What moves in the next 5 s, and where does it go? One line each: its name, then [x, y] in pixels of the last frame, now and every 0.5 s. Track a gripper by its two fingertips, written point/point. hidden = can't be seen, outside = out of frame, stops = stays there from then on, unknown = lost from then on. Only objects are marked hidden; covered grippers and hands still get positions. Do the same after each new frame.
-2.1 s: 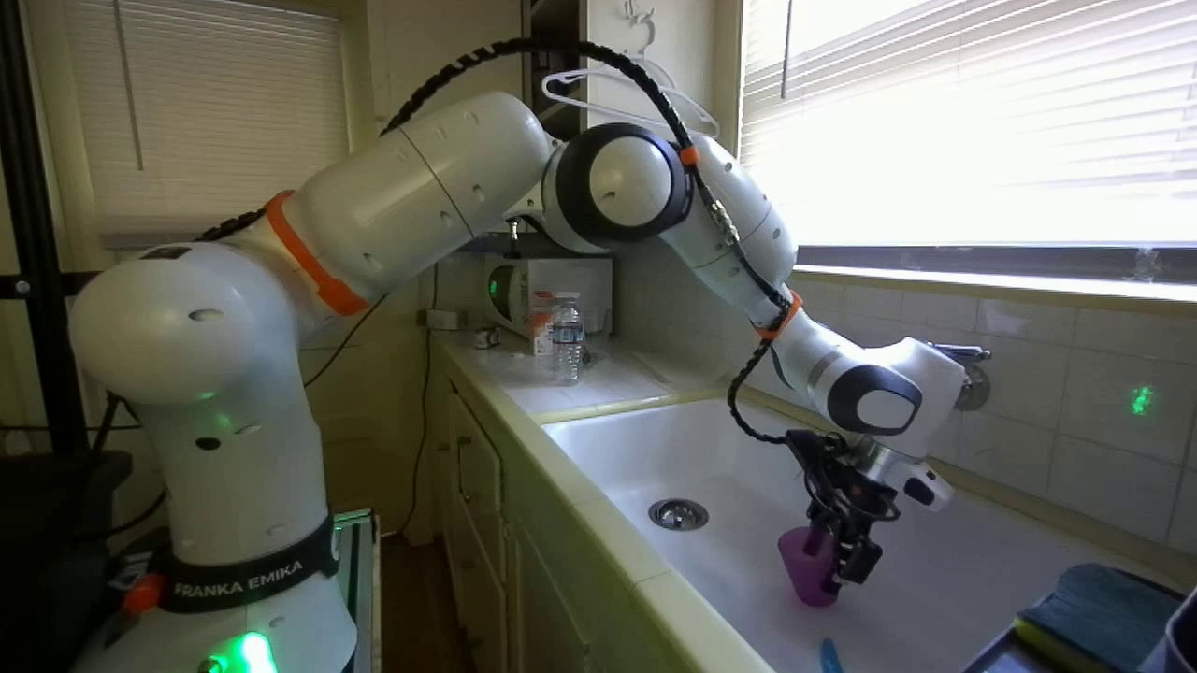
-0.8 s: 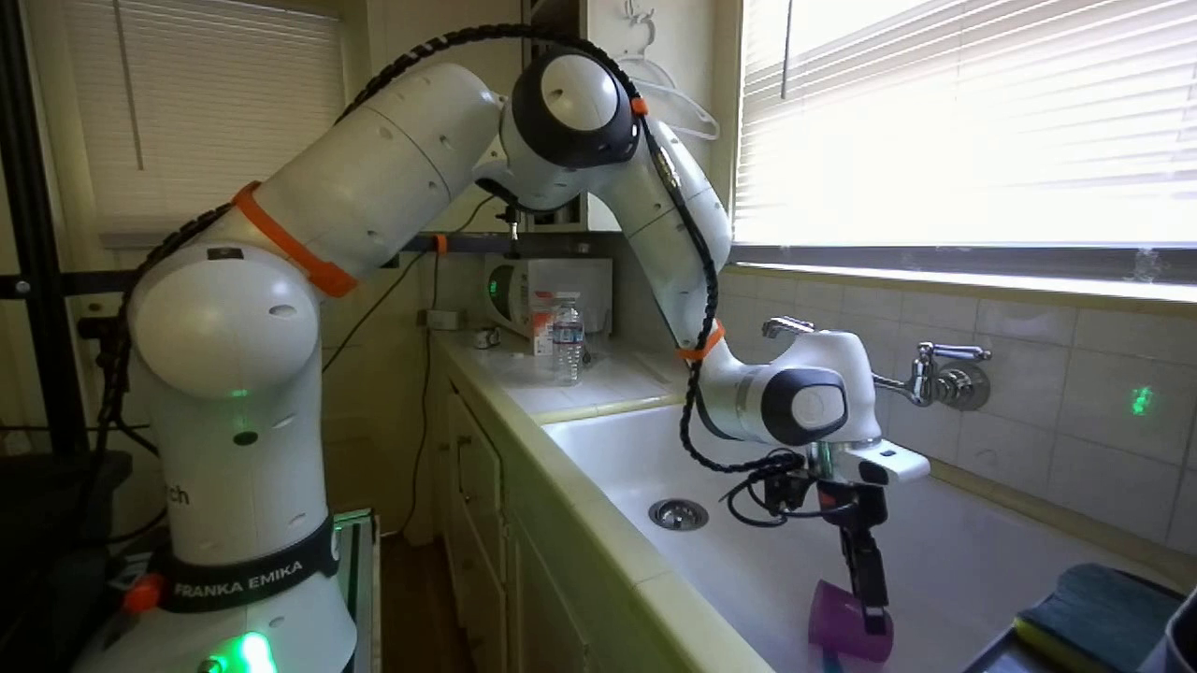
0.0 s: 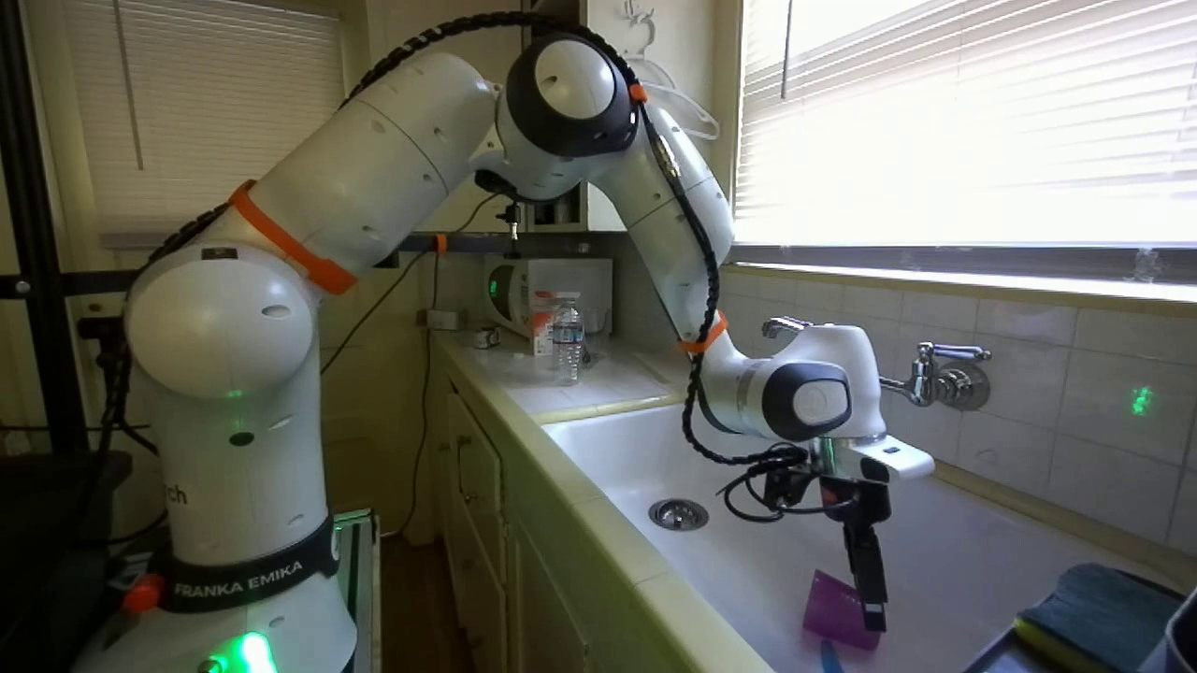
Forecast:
purple plastic cup: [844, 611] [842, 604] [840, 604] [840, 602] [850, 600] [876, 599] [900, 599] [912, 607] [924, 616] [933, 628] [939, 640]
gripper: [875, 626]/[863, 588] [861, 625]/[853, 579] [864, 627]/[859, 579] [870, 636]/[863, 589] [881, 636]/[874, 602] [923, 629]/[912, 598] [949, 621]/[939, 591] [966, 634]/[961, 601] [970, 636]/[971, 603] [971, 647]/[978, 614] [975, 665]/[991, 634]

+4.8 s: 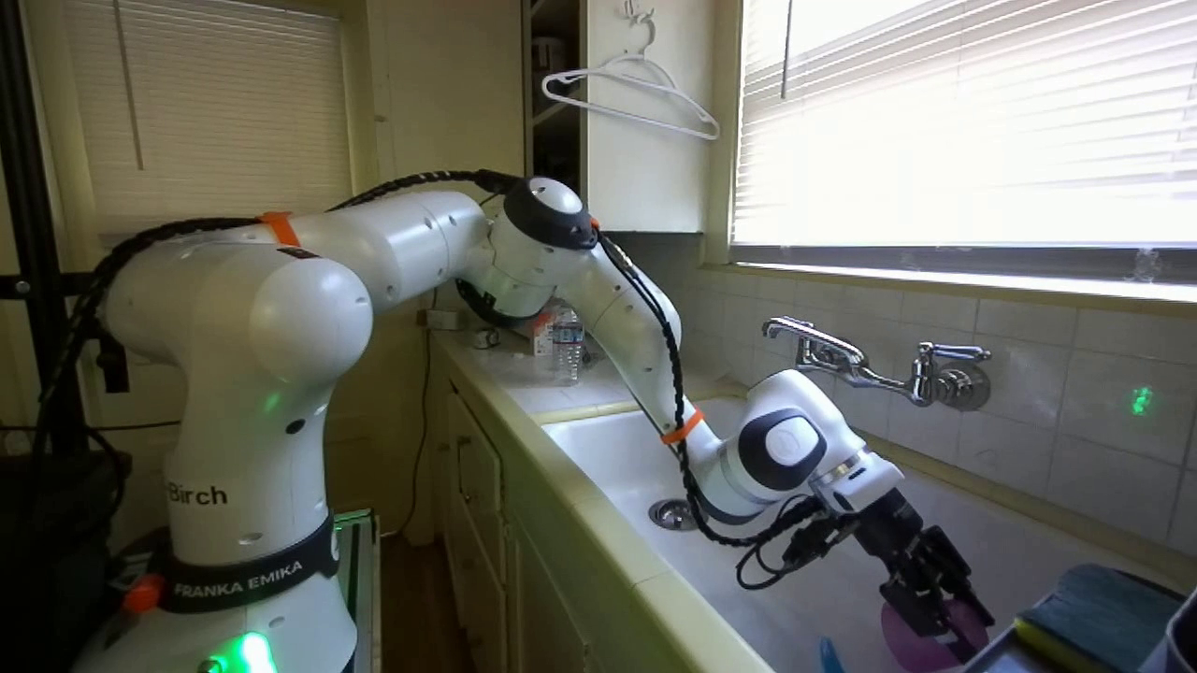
purple plastic cup: [931, 634] [949, 649] [956, 658] [965, 661] stops
gripper: [969, 655]/[981, 624] outside/[1012, 649] outside/[1022, 657] outside/[1032, 653] [1003, 669]/[1032, 634] [1000, 659]/[1029, 624] [997, 641]/[1028, 607] [986, 625]/[1021, 593] [968, 612]/[1000, 585] [963, 601]/[983, 579] [961, 576]/[960, 554]

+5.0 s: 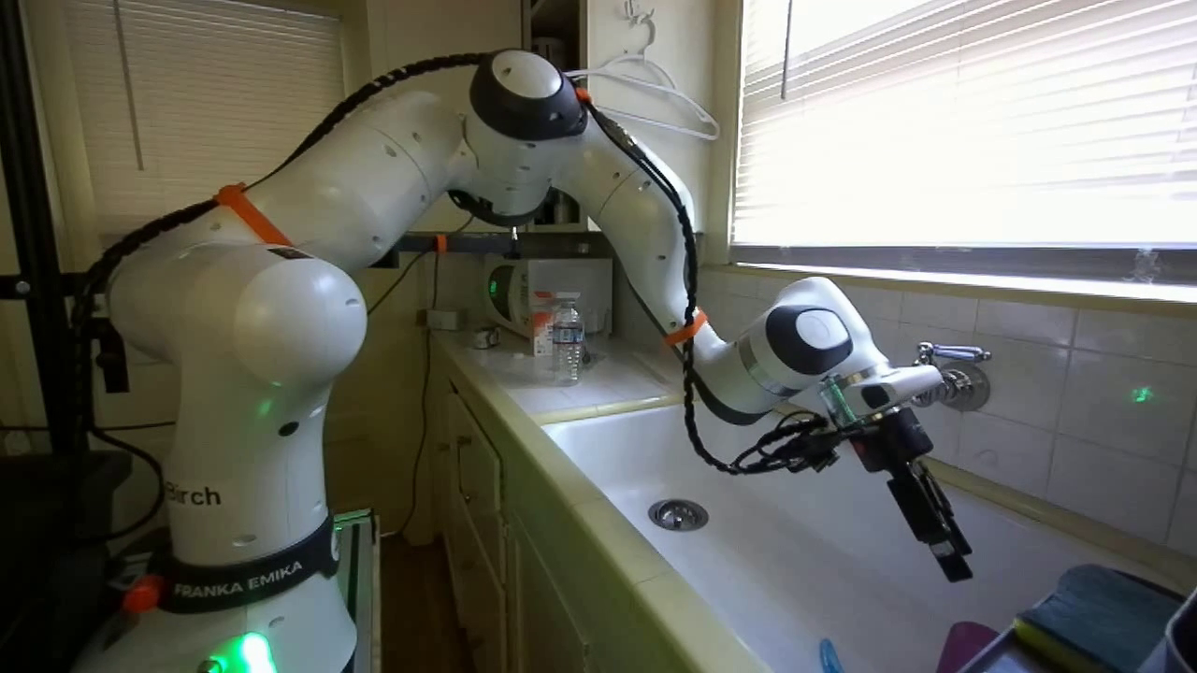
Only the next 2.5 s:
gripper: [961, 576]/[960, 554] [949, 554]/[938, 529] [941, 529]/[927, 502] [928, 508]/[910, 481] [921, 495]/[900, 469] [918, 494]/[898, 468]

